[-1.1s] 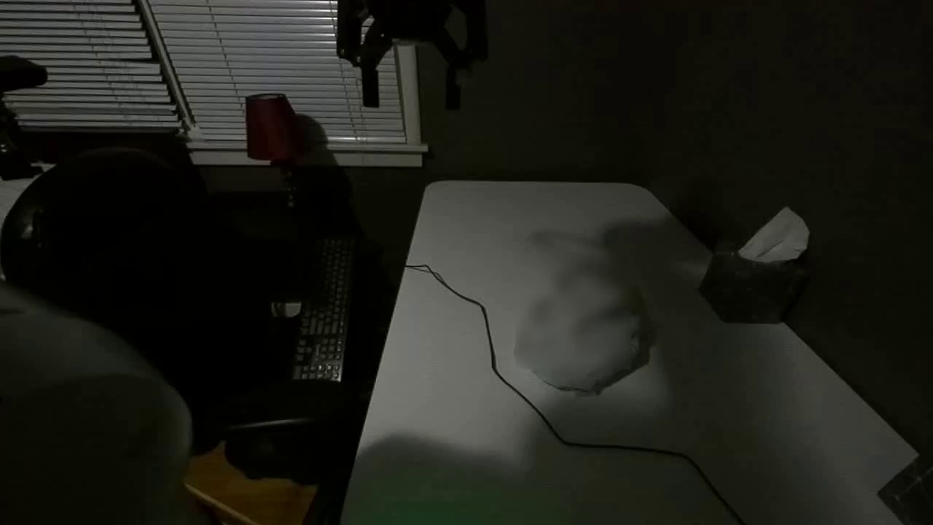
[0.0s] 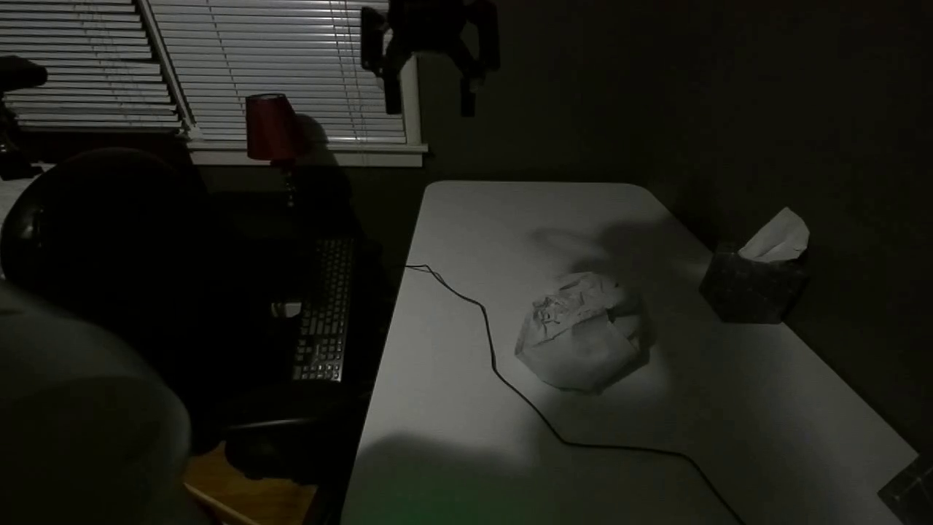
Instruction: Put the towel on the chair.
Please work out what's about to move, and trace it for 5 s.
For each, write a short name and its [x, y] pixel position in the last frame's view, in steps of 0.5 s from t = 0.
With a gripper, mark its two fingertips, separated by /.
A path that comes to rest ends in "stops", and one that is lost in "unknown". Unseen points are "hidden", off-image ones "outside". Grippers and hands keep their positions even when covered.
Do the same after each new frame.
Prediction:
white towel: [583, 332] [583, 332] [583, 332] [583, 332] [583, 333] [586, 336] [602, 346] [596, 341] [568, 319] [510, 287] [434, 255]
gripper: [468, 117]/[399, 116] [543, 193]/[491, 187] [581, 263]/[535, 253] [590, 280]/[546, 268] [572, 307]/[531, 295] [590, 324]/[552, 314] [609, 338]/[569, 333] [599, 344]/[575, 341] [574, 323]/[570, 322] [517, 276]/[513, 275] [442, 243]/[437, 242]

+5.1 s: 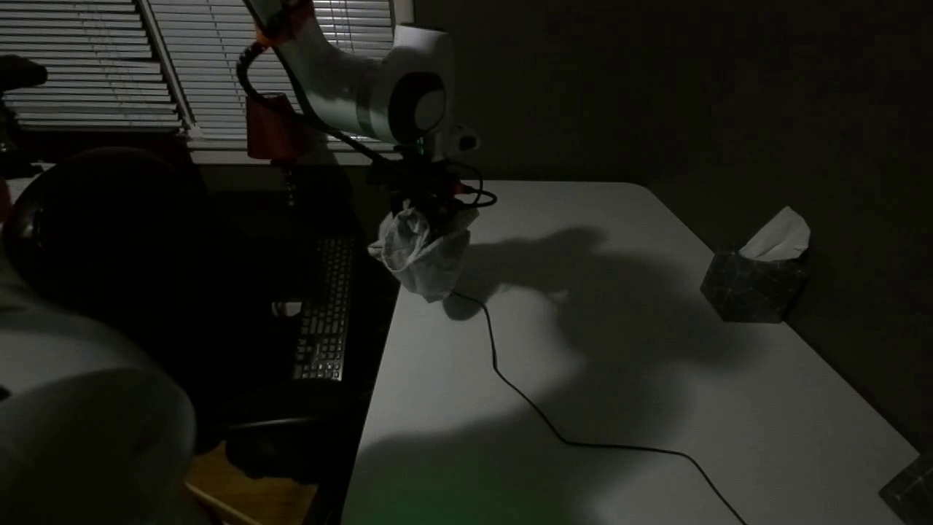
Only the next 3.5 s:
white towel: [424, 251] [393, 247] [369, 227] [323, 221] [317, 243] [319, 282] [318, 335] [316, 343]
gripper: [430, 241]/[425, 241] [404, 238]/[399, 237] [378, 219]/[373, 218] [334, 206]/[329, 206] [320, 220]/[316, 219] [318, 241]/[301, 239] [317, 243]/[274, 240] [341, 185]/[295, 190]

